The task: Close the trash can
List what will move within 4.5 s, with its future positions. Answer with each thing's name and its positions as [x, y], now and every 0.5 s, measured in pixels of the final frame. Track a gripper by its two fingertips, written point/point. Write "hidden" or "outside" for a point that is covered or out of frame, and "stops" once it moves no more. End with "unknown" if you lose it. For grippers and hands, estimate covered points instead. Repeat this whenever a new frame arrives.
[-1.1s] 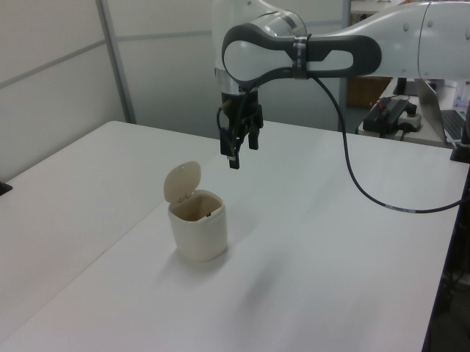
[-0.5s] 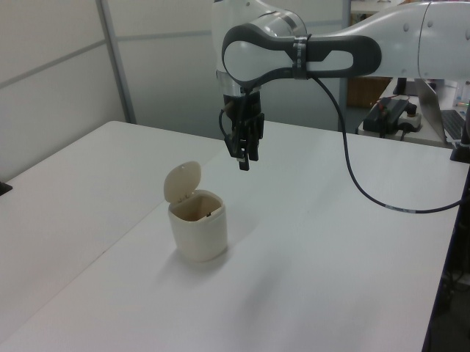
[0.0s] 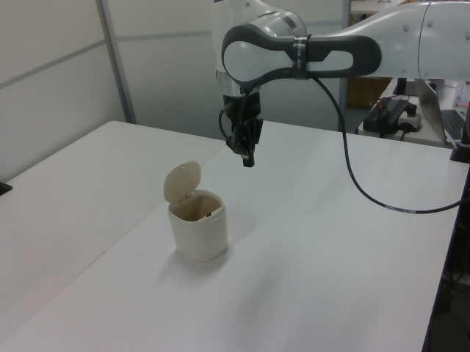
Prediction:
cream trash can lid: [182, 182] [182, 182] [182, 182] [184, 184] [192, 196] [196, 206] stops
gripper: [250, 166]/[249, 166] [207, 149]/[207, 149] [181, 153]/[180, 153] [180, 166]/[180, 166] [197, 194]/[197, 194] [206, 215]/[205, 216] [207, 210]/[205, 211] [209, 207]/[202, 213] [215, 199]/[196, 216] [216, 196]/[195, 215]

